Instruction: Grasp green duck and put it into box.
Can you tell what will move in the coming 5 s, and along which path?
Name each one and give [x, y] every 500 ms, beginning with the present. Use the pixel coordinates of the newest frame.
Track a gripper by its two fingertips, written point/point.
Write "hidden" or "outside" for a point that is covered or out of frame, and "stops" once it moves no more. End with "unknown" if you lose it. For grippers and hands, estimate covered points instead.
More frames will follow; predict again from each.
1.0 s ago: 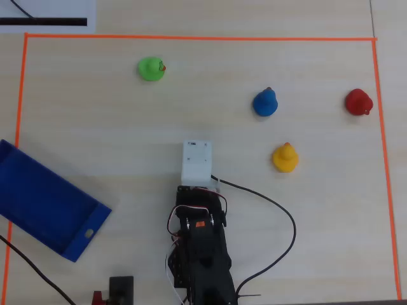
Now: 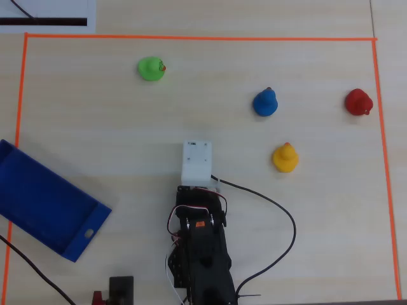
gripper: [194, 188]/[193, 188] [164, 197]/[162, 199] [172, 194]/[169, 195] [206, 188]/[203, 187] [208, 160]/[199, 158] [182, 100]/[159, 90] [178, 78]/[156, 68] [166, 71]/[144, 61] [166, 73]/[145, 64] [167, 70]/[146, 61] [166, 65]/[162, 63]

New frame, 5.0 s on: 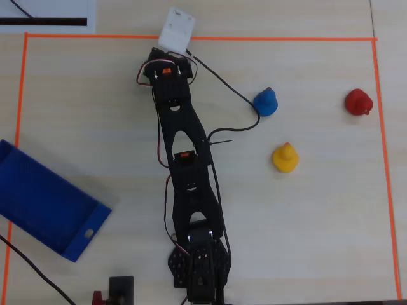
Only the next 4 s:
gripper: [166, 65]/[162, 63] [132, 82]/[128, 79] [44, 172]/[38, 172] [33, 187]/[27, 187] [51, 165]/[30, 165] [148, 98]/[148, 98] [204, 133]/[204, 133] [202, 172]/[202, 172] [203, 188]/[202, 188]

